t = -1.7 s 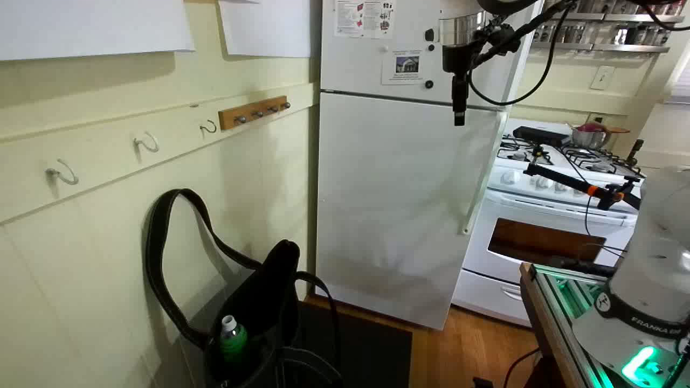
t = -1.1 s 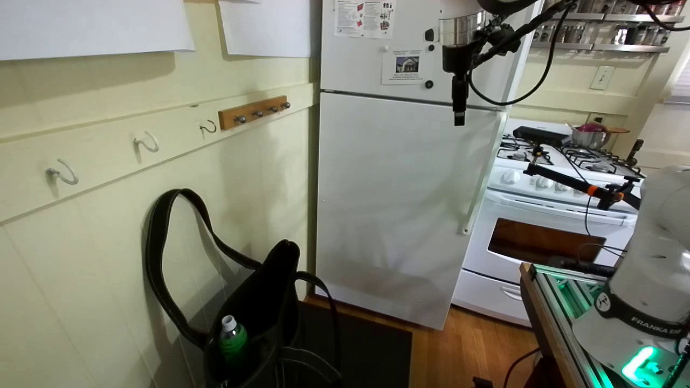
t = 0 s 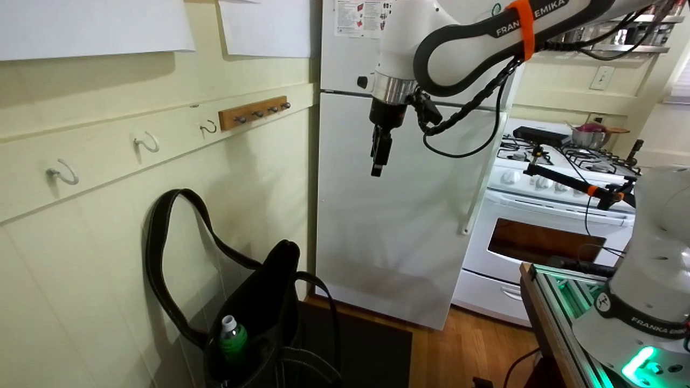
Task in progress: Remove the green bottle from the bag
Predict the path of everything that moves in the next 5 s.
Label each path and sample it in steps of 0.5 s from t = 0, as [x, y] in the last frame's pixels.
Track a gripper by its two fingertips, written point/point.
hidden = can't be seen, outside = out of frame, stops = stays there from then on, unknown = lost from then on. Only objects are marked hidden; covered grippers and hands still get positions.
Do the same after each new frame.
gripper: [374, 156]/[376, 174] [374, 154]/[375, 172] [353, 181]/[355, 198] [327, 207]/[328, 224] [320, 213]/[320, 231] [317, 219]/[317, 237] [296, 251]/[294, 273] [273, 273]/[268, 299] [270, 274]/[266, 300] [261, 286]/[255, 314] [250, 300]/[241, 330]

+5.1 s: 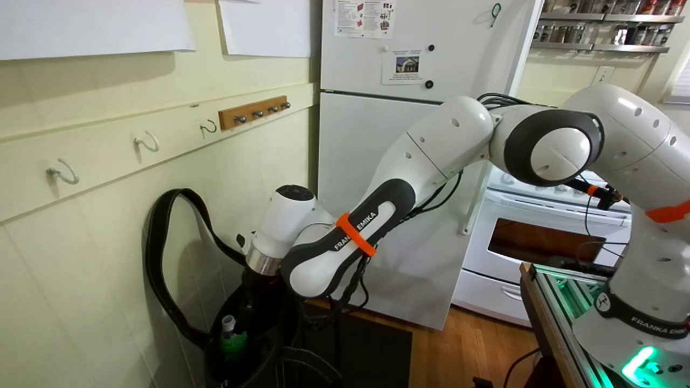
gripper: [248, 300]/[239, 330] [238, 306]/[228, 337] [230, 310]/[219, 340] [225, 315]/[217, 337] [232, 307]/[221, 337] [234, 319]/[229, 335] [234, 319]/[230, 332] [235, 319]/[231, 332] [235, 315]/[229, 334] [232, 317]/[229, 329] [226, 310]/[224, 323]

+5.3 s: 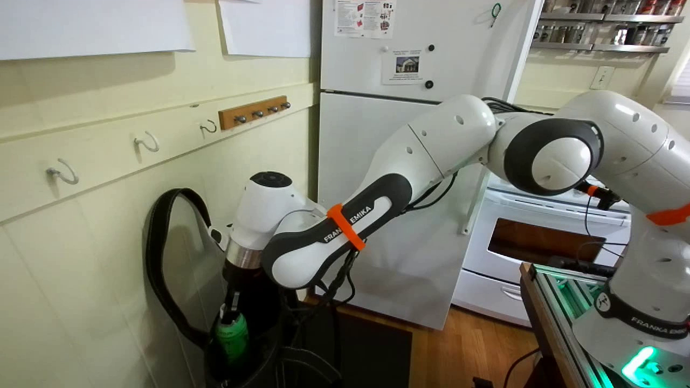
green bottle with white cap: [233, 334] [238, 320] [254, 293] [271, 262] [285, 261] [301, 271] [317, 298] [340, 324] [361, 347] [355, 347] [345, 346]
gripper: [229, 308]/[227, 320] [236, 291]/[235, 304] [256, 261]/[254, 273] [275, 226]/[271, 239] [292, 233]/[289, 246] [312, 232]/[307, 243] [330, 256]/[325, 267] [362, 290]/[358, 301] [381, 316]/[378, 327] [360, 312]/[357, 322] [346, 311]/[343, 322]

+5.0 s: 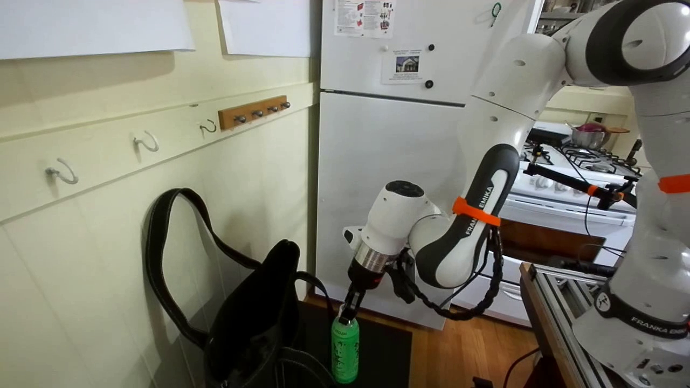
green bottle with white cap: [345, 346] [360, 349] [352, 349] [342, 348] [344, 356] [351, 359] [351, 359] [344, 356] [349, 356] stops
gripper: [346, 311]/[343, 322] [357, 317]/[355, 327] [356, 308]/[354, 319] [343, 317]/[341, 328] [345, 326]/[343, 337] [356, 333]/[353, 343] [352, 327]/[350, 337] [344, 327]/[342, 338] [345, 322]/[341, 345] [343, 311]/[337, 338] [349, 307]/[344, 334]

